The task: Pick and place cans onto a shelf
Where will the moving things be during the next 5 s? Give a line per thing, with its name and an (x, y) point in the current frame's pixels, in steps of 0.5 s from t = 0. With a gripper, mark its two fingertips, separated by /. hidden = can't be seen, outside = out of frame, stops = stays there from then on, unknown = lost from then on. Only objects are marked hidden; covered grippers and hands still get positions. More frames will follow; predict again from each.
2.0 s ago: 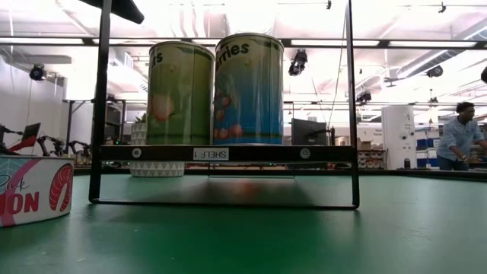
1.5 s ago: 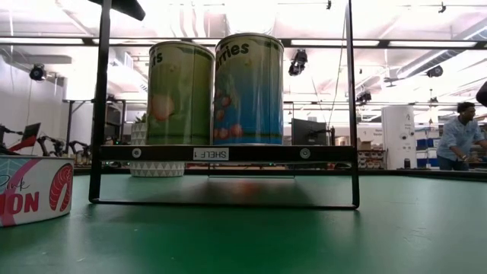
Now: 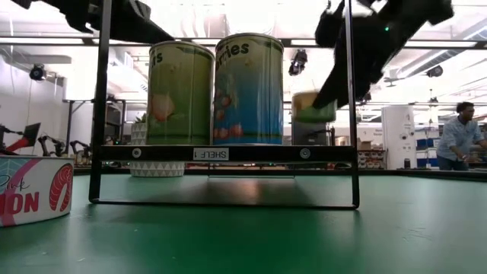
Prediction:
short green and orange can: (314, 107) (308, 132) (304, 127) (304, 129) (300, 128) (284, 134) (280, 136) stops
robot's left gripper: (173, 40)/(173, 40) (175, 46)/(175, 46) (179, 71)/(179, 71) (186, 65)/(186, 65) (185, 56)/(185, 56) (185, 56)/(185, 56) (184, 59)/(184, 59) (188, 47)/(188, 47) (188, 47)/(188, 47) (188, 48)/(188, 48) (193, 48)/(193, 48)
robot's right gripper: (316, 106)/(316, 115) (314, 130)/(310, 137) (308, 125)/(303, 131) (310, 125)/(305, 134) (300, 126)/(296, 138) (290, 101)/(284, 119) (331, 111)/(319, 122) (288, 97)/(288, 97) (272, 134)/(272, 134) (299, 99)/(299, 99) (304, 129)/(304, 129)

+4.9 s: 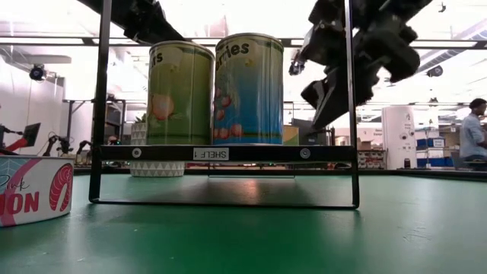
robot's left gripper: (192, 49)/(192, 49) (194, 47)/(194, 47) (197, 37)/(197, 37) (217, 43)/(217, 43) (235, 76)/(235, 76) (239, 93)/(239, 93) (233, 119)/(233, 119) (232, 128)/(232, 128) (220, 126)/(220, 126) (217, 119)/(217, 119) (221, 129)/(221, 129)
robot's right gripper: (316, 126)/(316, 126) (308, 131)/(308, 131) (279, 112)/(279, 112) (293, 58)/(293, 58) (294, 68)/(294, 68) (290, 68)/(290, 68) stops

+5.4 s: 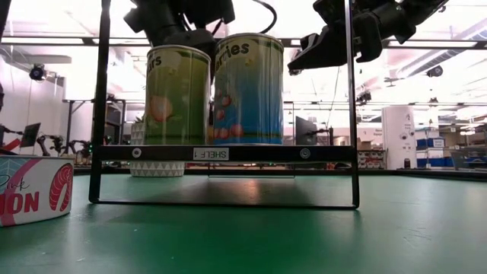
robot's left gripper: (212, 134)/(212, 134) (206, 128)/(206, 128) (208, 121)/(208, 121) (209, 86)/(209, 86) (206, 78)/(206, 78) (194, 101)/(194, 101) (199, 111)/(199, 111) (205, 128)/(205, 128) (191, 128)/(191, 128) (184, 95)/(184, 95) (180, 66)/(180, 66)
robot's right gripper: (289, 67)/(289, 67) (289, 67)/(289, 67) (289, 67)/(289, 67) (289, 67)/(289, 67) (288, 68)/(288, 68) (284, 66)/(284, 66) (283, 68)/(283, 68) (283, 69)/(283, 69) (284, 70)/(284, 70) (283, 68)/(283, 68) (279, 51)/(279, 51)

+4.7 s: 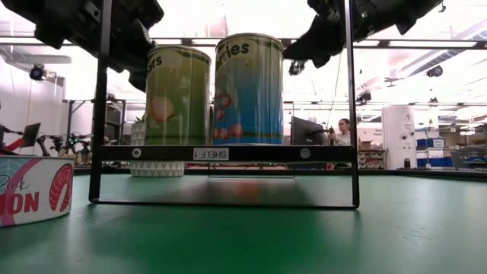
short green and orange can: hidden hidden hidden hidden hidden hidden hidden (267, 130) (284, 130) (319, 144) (357, 169)
robot's right gripper: (280, 56)/(280, 56) (269, 55)/(269, 55) (230, 67)/(230, 67) (216, 91)/(216, 91) (221, 105)/(221, 105) (228, 91)/(228, 91) (244, 106)/(244, 106) (285, 103)/(285, 103) (267, 100)/(267, 100) (290, 115)/(290, 115) (350, 124)/(350, 124)

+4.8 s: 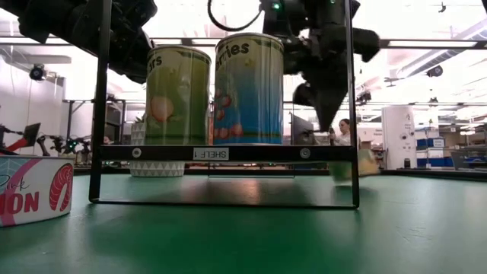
short green and orange can: (354, 165) (361, 175) (361, 175) (361, 175) (359, 174) (342, 93) (359, 29) hidden hidden hidden hidden
robot's left gripper: (183, 78)/(183, 78) (183, 79)/(183, 79) (183, 78)/(183, 78) (184, 76)/(184, 76) (190, 53)/(190, 53) outside outside outside outside outside outside
robot's right gripper: (327, 129)/(327, 129) (358, 131)/(358, 131) (360, 121)/(358, 128) (385, 169)/(374, 173) (364, 185)/(357, 183) (344, 109)/(337, 118) outside outside outside outside outside

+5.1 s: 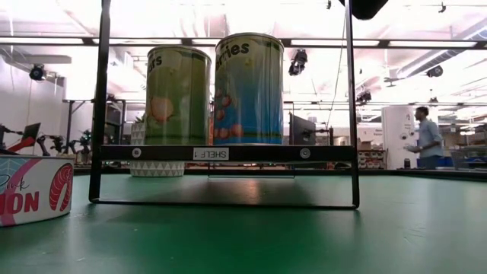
short green and orange can: hidden hidden hidden hidden hidden hidden (353, 38) (296, 53) hidden hidden hidden
robot's right gripper: outside outside outside outside outside outside (376, 41)/(374, 60) (284, 53)/(300, 73) (229, 67)/(257, 88) (223, 73)/(250, 95) (215, 69)/(243, 94)

